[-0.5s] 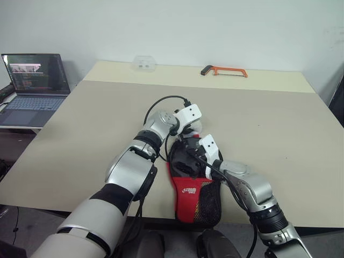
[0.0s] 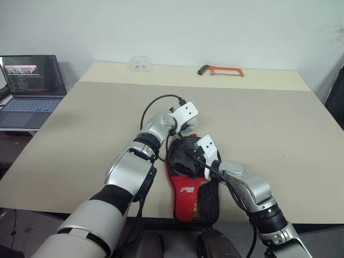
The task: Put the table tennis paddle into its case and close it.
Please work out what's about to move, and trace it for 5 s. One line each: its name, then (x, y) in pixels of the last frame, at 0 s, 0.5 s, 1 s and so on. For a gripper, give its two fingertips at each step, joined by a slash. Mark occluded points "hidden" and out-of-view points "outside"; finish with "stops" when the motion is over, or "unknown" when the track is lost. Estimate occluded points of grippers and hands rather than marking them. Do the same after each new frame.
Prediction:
blue and white plush zipper charm: (188, 123) (203, 124) (218, 125) (226, 131) (230, 137) (228, 133) (230, 132) (231, 132) (232, 132) (231, 131) (231, 128)
left gripper: (187, 120)/(189, 126) (203, 121)/(204, 127) (219, 123)/(220, 128) (229, 128)/(229, 135) (234, 133)/(231, 144) (223, 111)/(220, 134) (195, 107)/(196, 130) (191, 137)/(196, 155) (201, 157)/(206, 167) (207, 160)/(211, 165) (213, 162)/(216, 166)
right gripper: (175, 161)/(173, 165) (176, 161)/(174, 165) (177, 162)/(175, 166) (177, 162)/(175, 166) (175, 162)/(173, 166) (172, 162)/(170, 166) (190, 153)/(184, 166) (230, 125)/(217, 142) (245, 117)/(230, 132) (235, 123)/(224, 137) (226, 127)/(219, 138)

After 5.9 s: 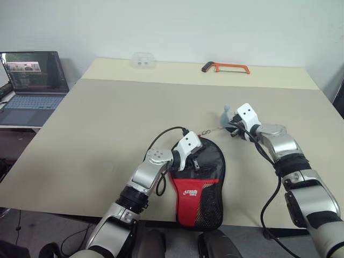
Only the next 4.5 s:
blue and white plush zipper charm: (231, 119) (248, 137) (264, 163) (263, 198) (256, 237) (255, 239) (255, 216) (253, 198) (253, 187) (254, 188)
left gripper: (213, 163)/(216, 167) (213, 165)/(215, 169) (212, 166)/(214, 170) (212, 165)/(214, 169) (211, 166)/(214, 169) (211, 166)/(213, 169) (210, 166)/(212, 169) (199, 153)/(202, 164) (161, 133)/(165, 154) (128, 131)/(132, 152)
right gripper: (227, 121)/(224, 127) (245, 140)/(242, 146) (263, 167)/(260, 174) (263, 203)/(261, 211) (256, 242)/(255, 246) (255, 238)/(254, 248) (255, 208)/(255, 232) (267, 175)/(269, 203) (296, 147)/(294, 170) (309, 142)/(306, 162)

